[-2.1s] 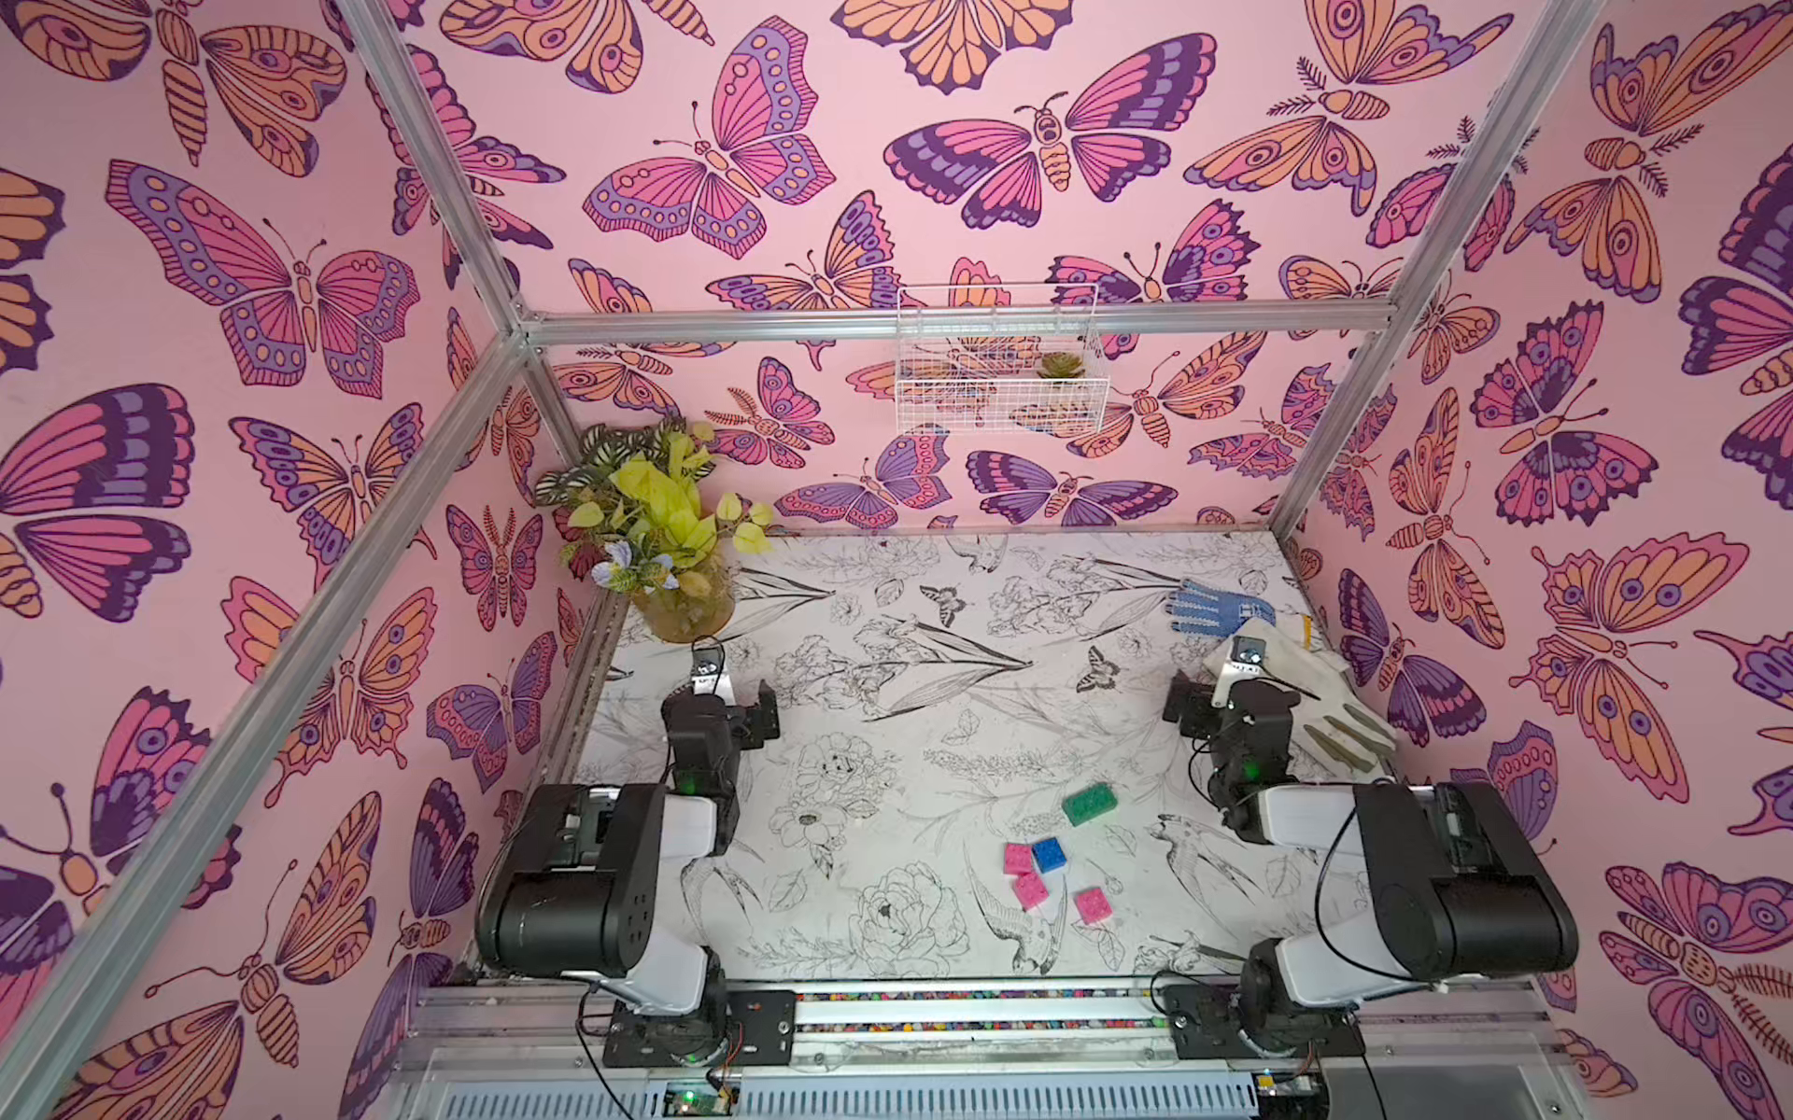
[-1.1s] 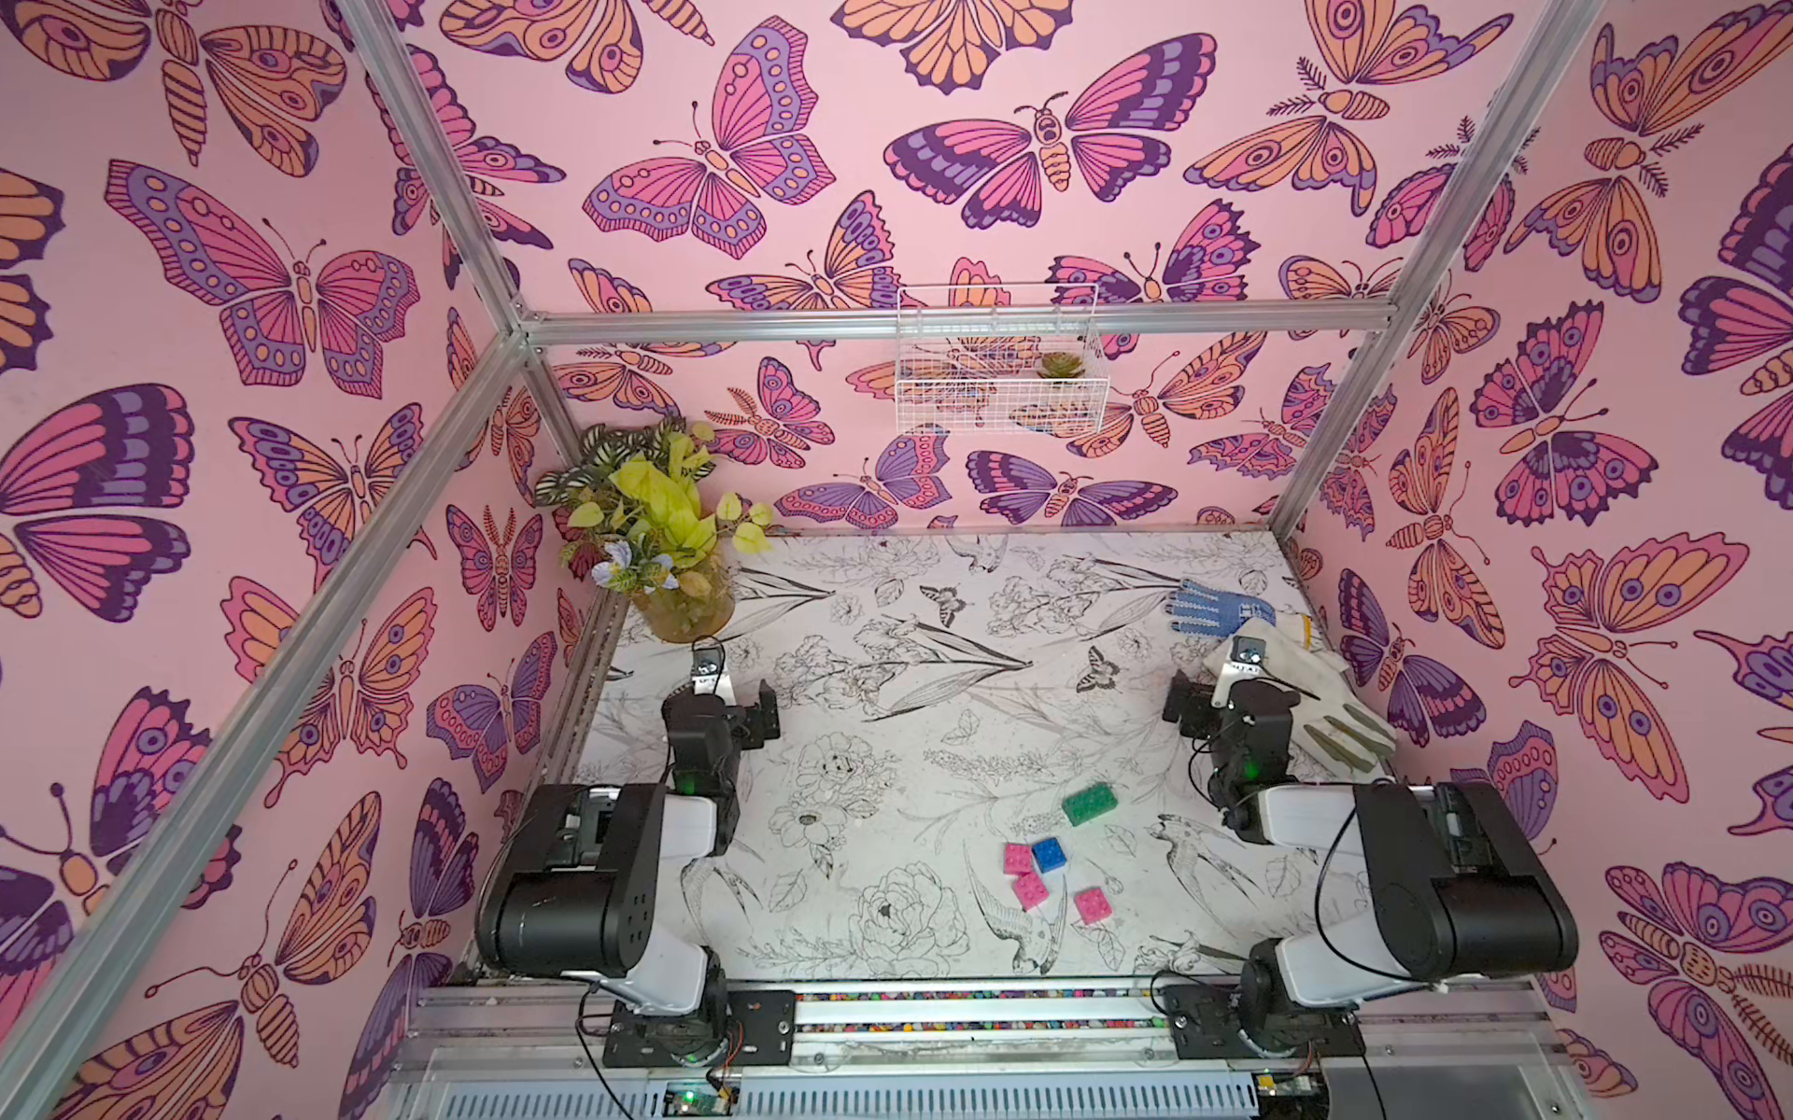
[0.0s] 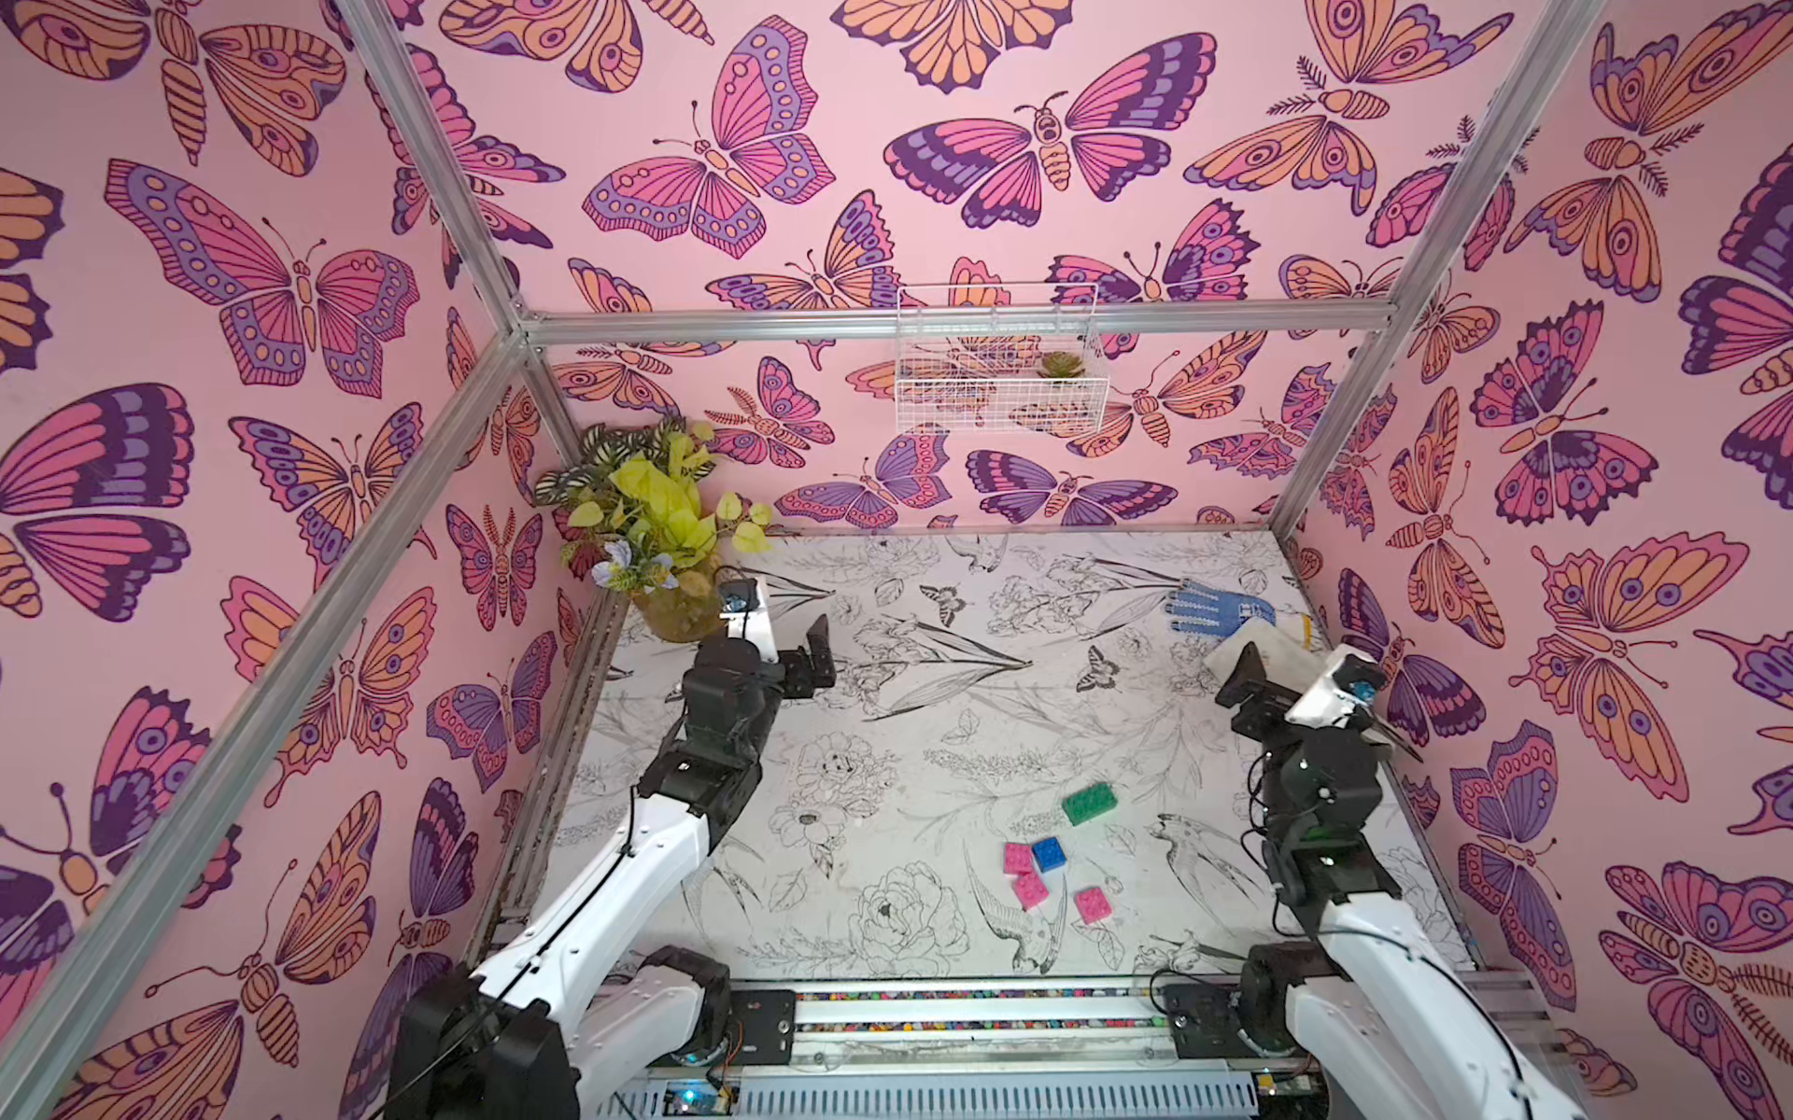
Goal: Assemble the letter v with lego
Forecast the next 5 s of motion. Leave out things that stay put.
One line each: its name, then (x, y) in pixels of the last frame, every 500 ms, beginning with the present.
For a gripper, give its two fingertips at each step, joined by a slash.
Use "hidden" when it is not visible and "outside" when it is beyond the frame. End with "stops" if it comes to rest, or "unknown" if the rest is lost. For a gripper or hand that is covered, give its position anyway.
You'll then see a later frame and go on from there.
green lego brick: (1090, 804) (1090, 804) (1090, 804) (1090, 804) hidden hidden hidden (995, 739) stops
robot's left gripper: (749, 622)/(824, 619) (949, 703)/(1012, 729) (1041, 776)/(1091, 838) (1070, 767)/(1100, 833) (1082, 782)/(1098, 817) (1072, 790)/(1085, 815) (1037, 760)/(1049, 782) (978, 726)/(991, 752) (975, 719)/(990, 749) (996, 719)/(1011, 750) (992, 733)/(1003, 757)
robot's right gripper: (1248, 646)/(1324, 676) (1220, 669)/(1289, 703) (1209, 625)/(1276, 661) (1217, 634)/(1278, 677) (1220, 632)/(1280, 676) (1217, 629)/(1276, 674) (1209, 628)/(1265, 671) (1194, 624)/(1245, 665) stops

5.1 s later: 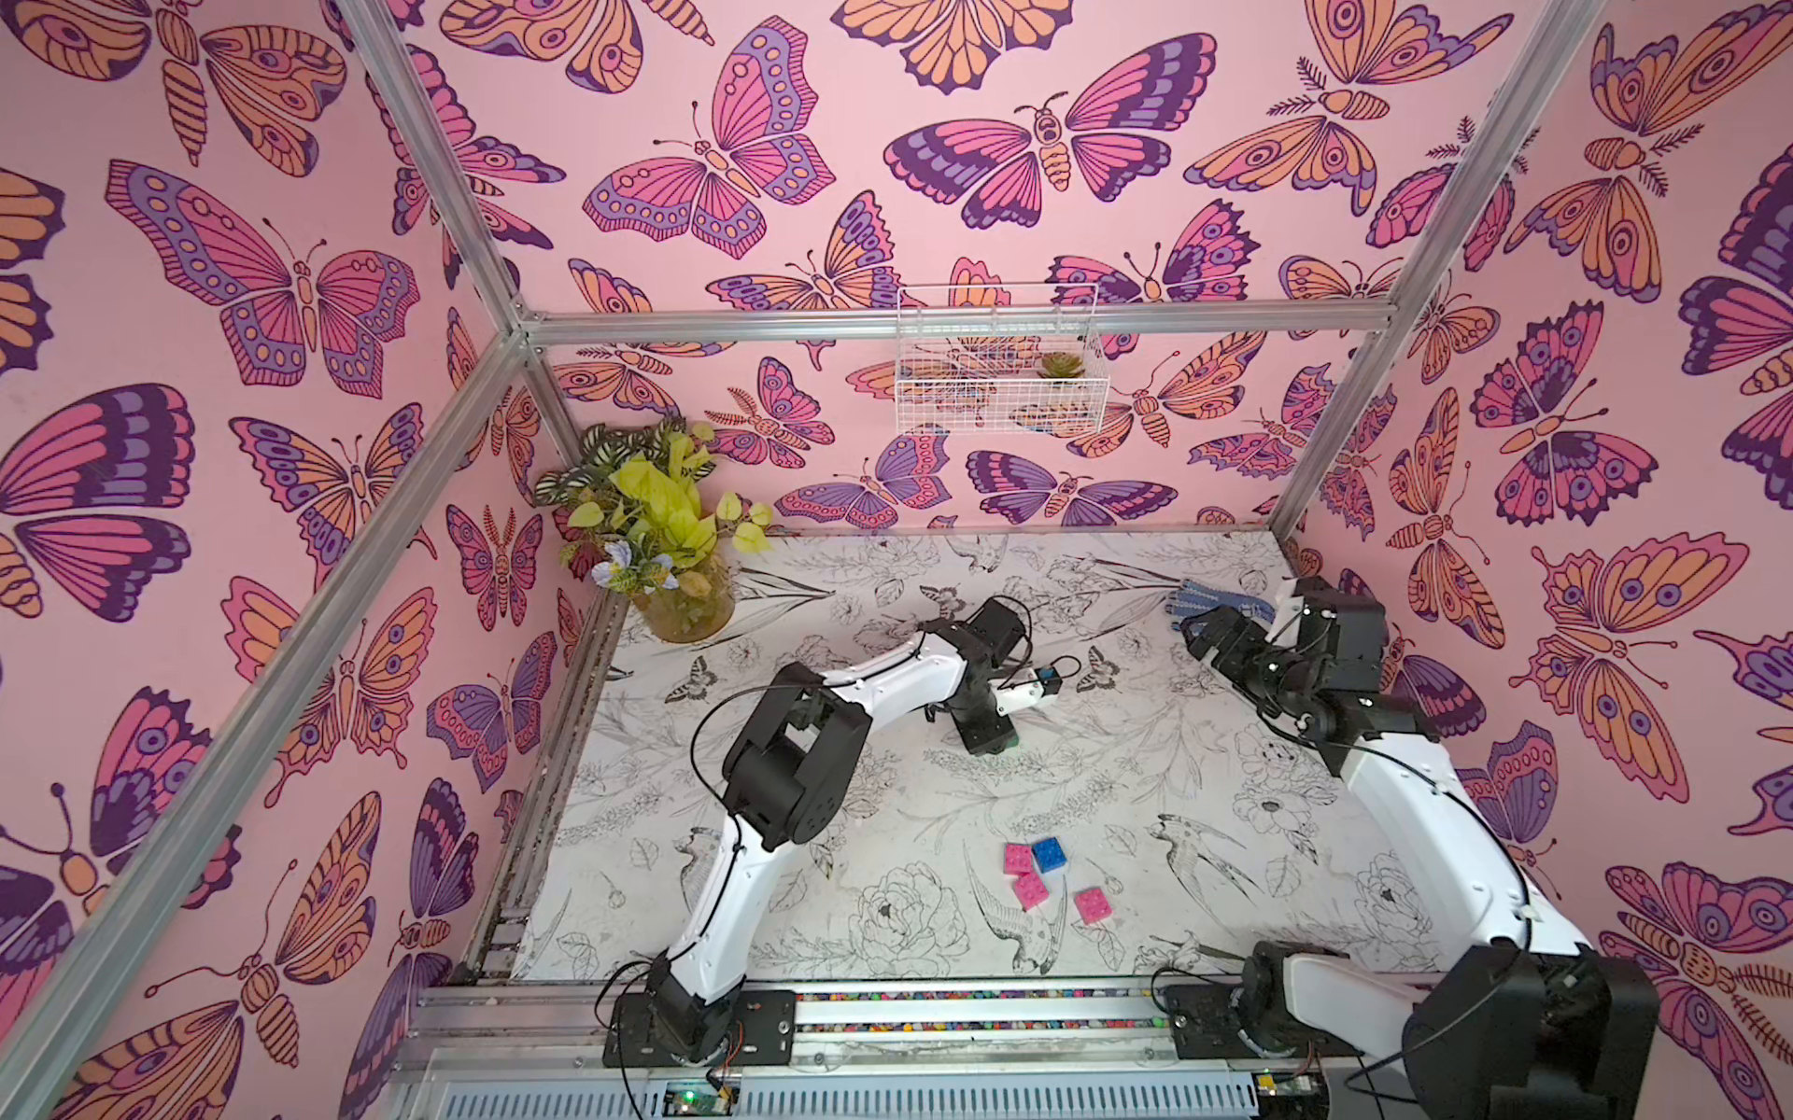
green lego brick: (995, 739) (947, 726) hidden hidden (916, 717) stops
robot's left gripper: (991, 733)/(999, 751) (949, 719)/(959, 736) (910, 708)/(929, 734) (908, 650)/(953, 687) (958, 828)/(1007, 868) (1007, 862)/(1061, 900) (1016, 877)/(1064, 919) (1009, 875)/(1053, 918) (1020, 881)/(1062, 924) (1016, 883)/(1048, 919) (1021, 882)/(1050, 916)
robot's right gripper: (1184, 622)/(1234, 664) (1180, 622)/(1229, 662) (1173, 624)/(1220, 664) (1166, 635)/(1215, 675) (1164, 652)/(1217, 691) stops

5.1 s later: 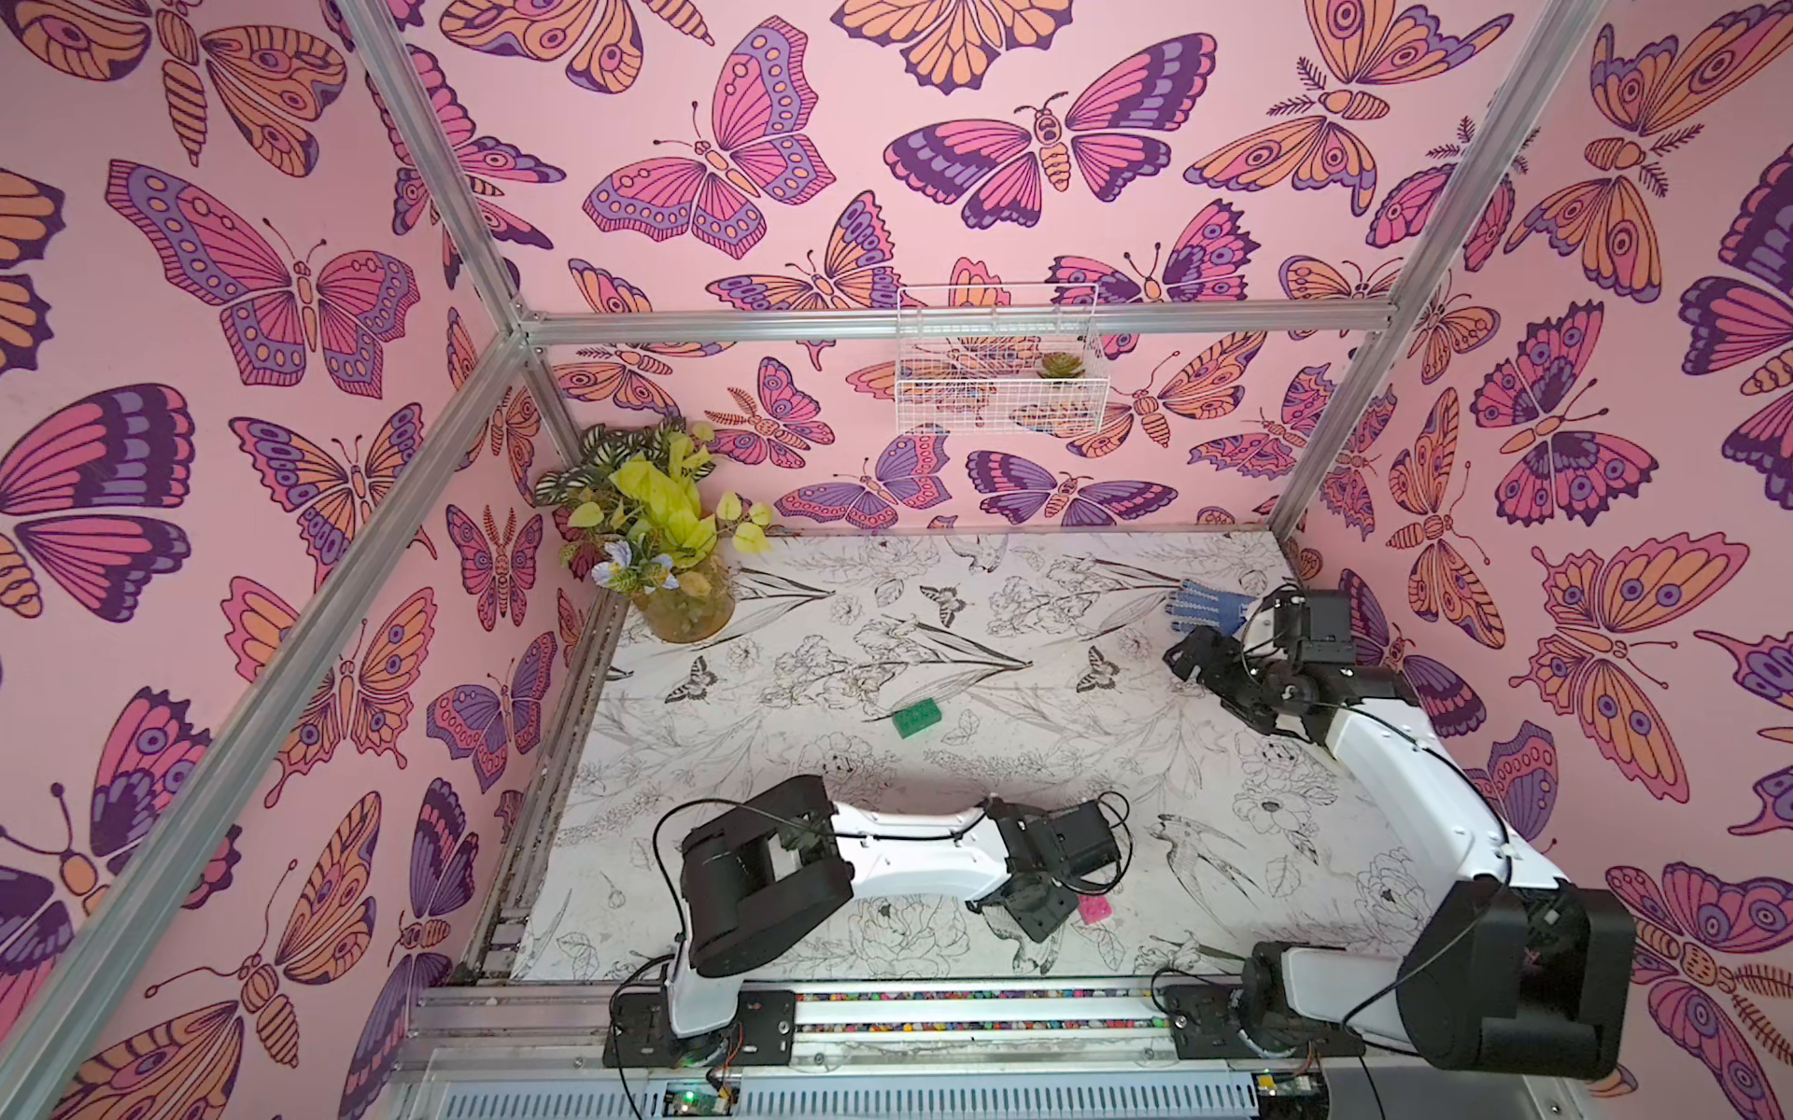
robot's left gripper: (1023, 883)/(1049, 914) (1024, 881)/(1046, 906) (1029, 883)/(1049, 907) (1028, 870)/(1047, 893) (997, 849)/(1011, 875) (991, 846)/(999, 872) (1005, 845)/(1011, 871) stops

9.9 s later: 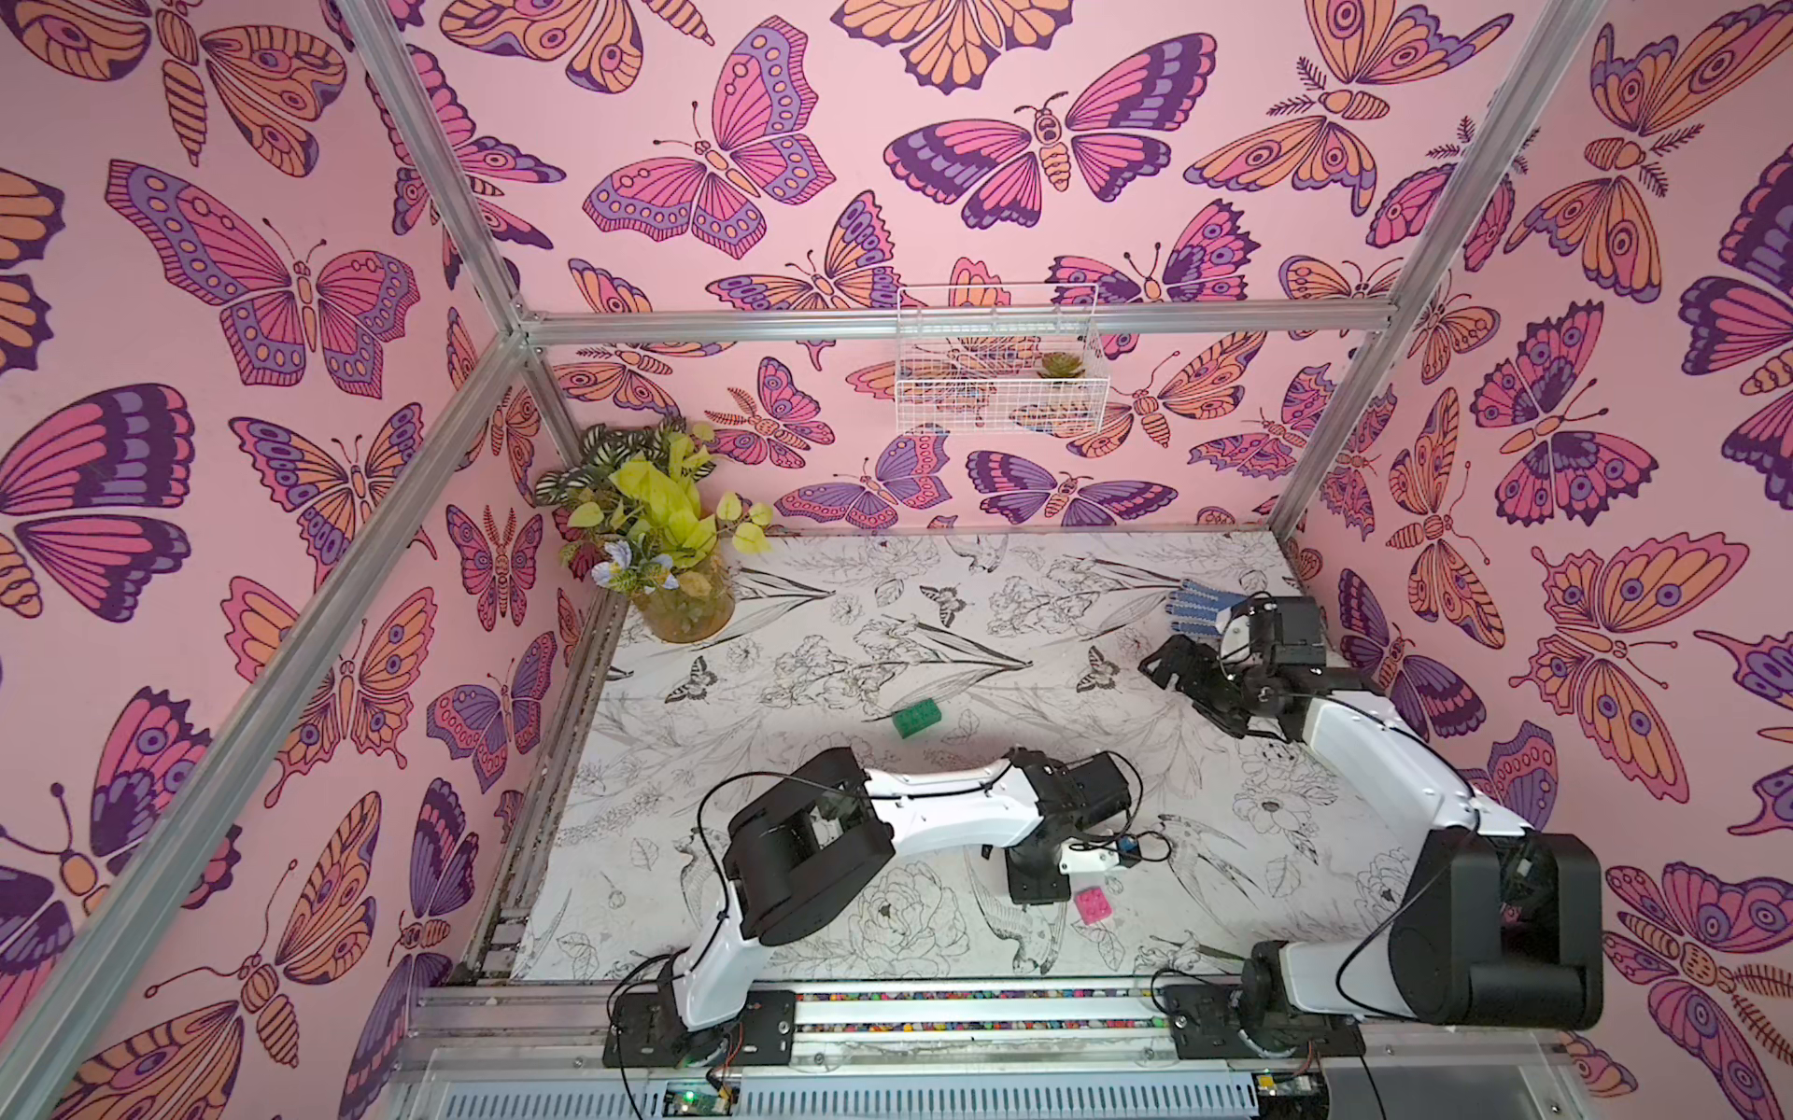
robot's left gripper: (1036, 871)/(1039, 898) (996, 785)/(1005, 810) (926, 706)/(938, 724) (892, 699)/(904, 717) stops
robot's right gripper: (1140, 665)/(1191, 701) (1105, 670)/(1158, 698) (1060, 664)/(1113, 686) (1044, 667)/(1097, 686) stops

